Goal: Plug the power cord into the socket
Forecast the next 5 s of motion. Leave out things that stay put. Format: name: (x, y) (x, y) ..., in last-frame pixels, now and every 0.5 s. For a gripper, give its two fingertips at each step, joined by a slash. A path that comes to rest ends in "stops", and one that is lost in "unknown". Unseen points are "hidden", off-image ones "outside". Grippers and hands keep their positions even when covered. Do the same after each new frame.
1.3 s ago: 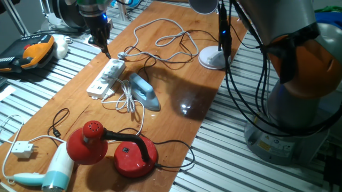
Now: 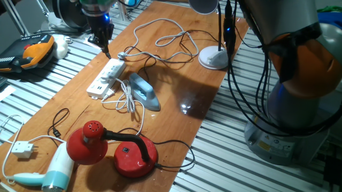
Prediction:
gripper: (105, 51)/(105, 51) (109, 52)/(109, 52) (113, 50)/(113, 50) stops

